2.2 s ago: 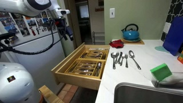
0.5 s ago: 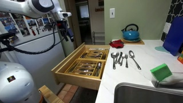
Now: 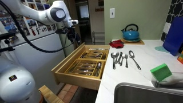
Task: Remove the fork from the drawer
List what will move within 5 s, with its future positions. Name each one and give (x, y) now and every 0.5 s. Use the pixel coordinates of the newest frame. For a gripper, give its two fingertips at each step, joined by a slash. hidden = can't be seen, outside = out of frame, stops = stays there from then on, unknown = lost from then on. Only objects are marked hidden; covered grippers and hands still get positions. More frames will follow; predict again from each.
gripper: (79, 44)/(74, 44) (84, 50)/(77, 48) (86, 53)/(80, 51) (86, 52)/(80, 50) (87, 55)/(81, 53) (89, 59)/(83, 57) (91, 61)/(86, 60) (92, 62)/(88, 61) (93, 63)/(89, 62) stops

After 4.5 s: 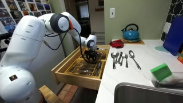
small metal fork: (93, 57) (93, 57) (93, 57) (93, 57) (93, 56) (93, 55) (94, 54) (96, 52) (99, 51) (103, 49) (104, 49)
gripper: (93, 63)/(89, 62) (93, 63)/(89, 62) (92, 63)/(89, 63) (91, 63)/(90, 63) (90, 63)/(90, 63) (89, 61)/(89, 61) (89, 56)/(88, 56) (92, 51)/(92, 51) (97, 51)/(96, 51) (101, 49)/(101, 49) (101, 49)/(101, 48)

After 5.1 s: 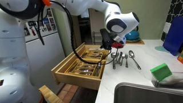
small metal fork: (104, 49) (108, 50) (113, 50) (116, 50) (118, 50) (119, 50) (121, 49) (123, 49) stops
gripper: (101, 49)/(101, 48) (106, 50)/(106, 49) (112, 51)/(112, 51) (115, 49)/(116, 48) (115, 47)/(115, 47) (116, 47)/(116, 46) (118, 48)/(118, 47) (117, 50)/(118, 49) (116, 52)/(119, 48) (119, 47)/(122, 40) (116, 42)/(116, 34)

